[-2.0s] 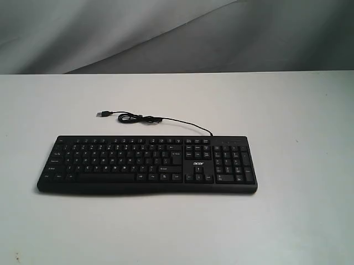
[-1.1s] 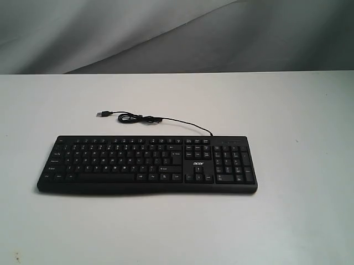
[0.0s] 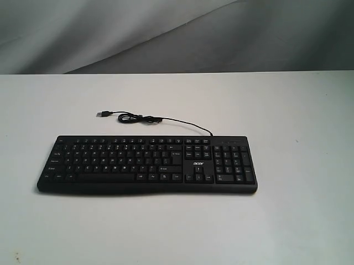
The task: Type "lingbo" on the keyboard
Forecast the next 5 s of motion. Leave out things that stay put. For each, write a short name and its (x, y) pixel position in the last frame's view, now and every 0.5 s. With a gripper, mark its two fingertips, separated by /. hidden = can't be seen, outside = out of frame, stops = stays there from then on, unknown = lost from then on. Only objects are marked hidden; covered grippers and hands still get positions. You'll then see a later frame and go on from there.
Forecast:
robot's right gripper: outside outside (316, 184)/(316, 184) (320, 154)/(320, 154) (296, 109)/(296, 109) (189, 121)/(189, 121) (164, 152)/(164, 152) (141, 129)/(141, 129) (140, 144)/(140, 144) (135, 141)/(135, 141) (140, 150)/(140, 150)

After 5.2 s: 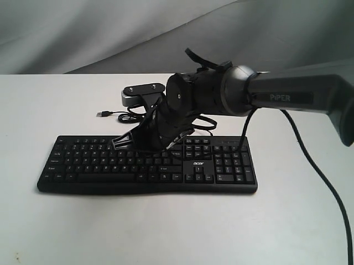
robot's right gripper: (140, 153)/(140, 153) (138, 153)/(138, 153) (137, 156)/(137, 156) (136, 160)/(136, 160) (135, 159)/(135, 159) (136, 160)/(136, 160) (134, 153)/(134, 153) (126, 146)/(126, 146) (126, 147)/(126, 147) (127, 152)/(127, 152) (127, 153)/(127, 153)

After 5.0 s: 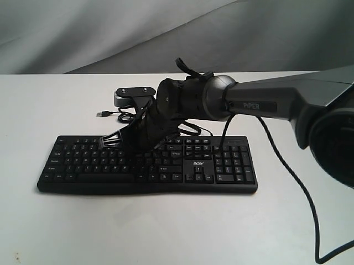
robot's right gripper: (127, 153)/(127, 153) (128, 154)/(128, 154) (128, 154)/(128, 154) (123, 145)/(123, 145) (113, 157)/(113, 157) (114, 161)/(114, 161) (113, 167)/(113, 167) (112, 165)/(112, 165) stops

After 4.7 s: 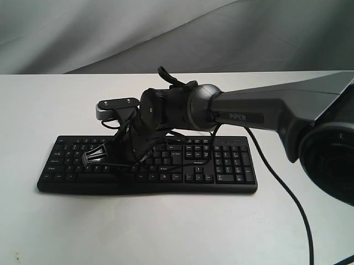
robot's right gripper: (114, 166)/(114, 166) (110, 153)/(110, 153) (108, 150)/(108, 150) (98, 149)/(98, 149) (101, 158)/(101, 158) (100, 155)/(100, 155) (99, 153)/(99, 153) (99, 153)/(99, 153) (99, 153)/(99, 153) (101, 158)/(101, 158) (100, 155)/(100, 155)

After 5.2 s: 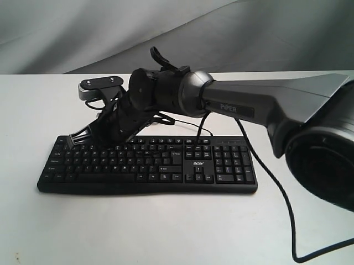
robot's right gripper: (97, 146)/(97, 146) (102, 158)/(102, 158) (101, 167)/(101, 167) (98, 162)/(98, 162) (102, 161)/(102, 161) (102, 162)/(102, 162) (102, 162)/(102, 162) (103, 166)/(103, 166) (101, 158)/(101, 158) (121, 146)/(121, 146) (134, 147)/(134, 147)

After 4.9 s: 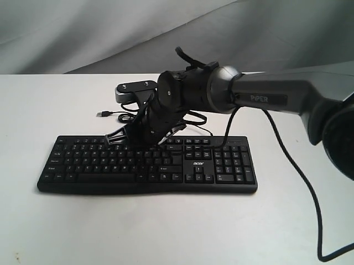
robot's right gripper: (135, 149)/(135, 149) (134, 144)/(134, 144) (136, 144)/(136, 144) (137, 146)/(137, 146) (138, 150)/(138, 150) (138, 153)/(138, 153) (137, 152)/(137, 152) (136, 149)/(136, 149) (133, 126)/(133, 126) (155, 93)/(155, 93) (177, 36)/(177, 36)

